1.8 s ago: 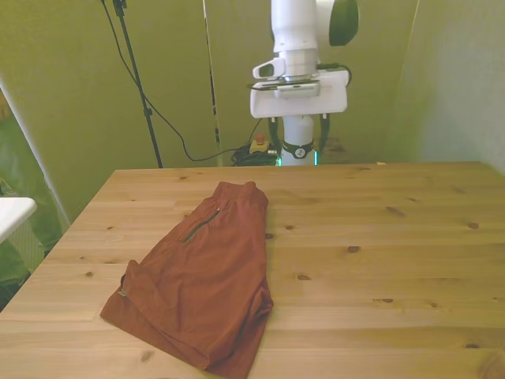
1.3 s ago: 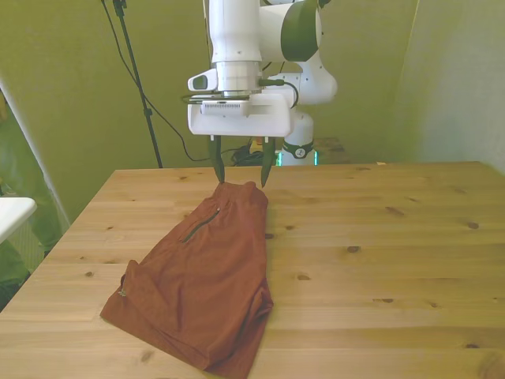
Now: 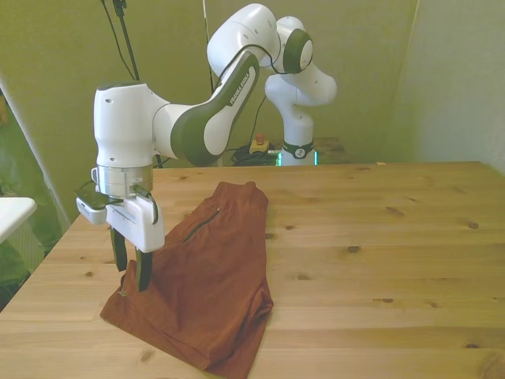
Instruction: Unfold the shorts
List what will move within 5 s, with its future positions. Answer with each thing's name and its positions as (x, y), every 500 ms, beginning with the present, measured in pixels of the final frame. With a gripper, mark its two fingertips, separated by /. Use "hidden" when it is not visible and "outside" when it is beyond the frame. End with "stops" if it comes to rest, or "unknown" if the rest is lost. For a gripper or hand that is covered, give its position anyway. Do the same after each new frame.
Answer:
rust-brown shorts: (200, 284) (200, 284) (200, 284) (200, 283) (203, 285) (221, 285) (242, 284) stops
gripper: (124, 264)/(142, 283) (134, 272)/(148, 286) (142, 278)/(149, 284) (142, 269)/(142, 270) (207, 225)/(207, 225) (312, 212)/(312, 212) (392, 241)/(392, 241) (404, 237)/(412, 238) (328, 192)/(356, 194) (261, 203)/(303, 201) (217, 206)/(257, 200)

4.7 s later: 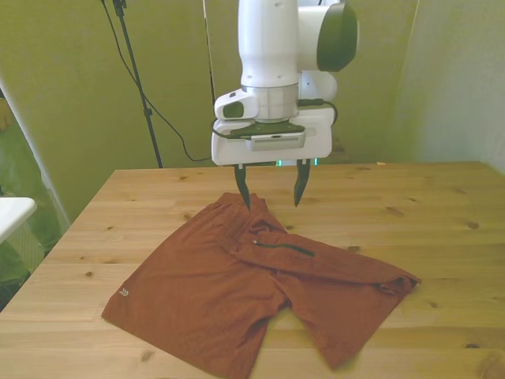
rust-brown shorts: (245, 287) (245, 287) (245, 287) (245, 287) (245, 287) (245, 287) (245, 286) (253, 281) (265, 272) (273, 263) (281, 255)
gripper: (252, 205)/(294, 202) (206, 211)/(244, 202) (202, 234)/(238, 223) (210, 248)/(245, 236) (215, 248)/(245, 238) (228, 246)/(241, 242) (238, 231)/(240, 230) (292, 202)/(292, 202) (319, 178)/(319, 178) (323, 176)/(323, 176) (319, 173)/(324, 169)

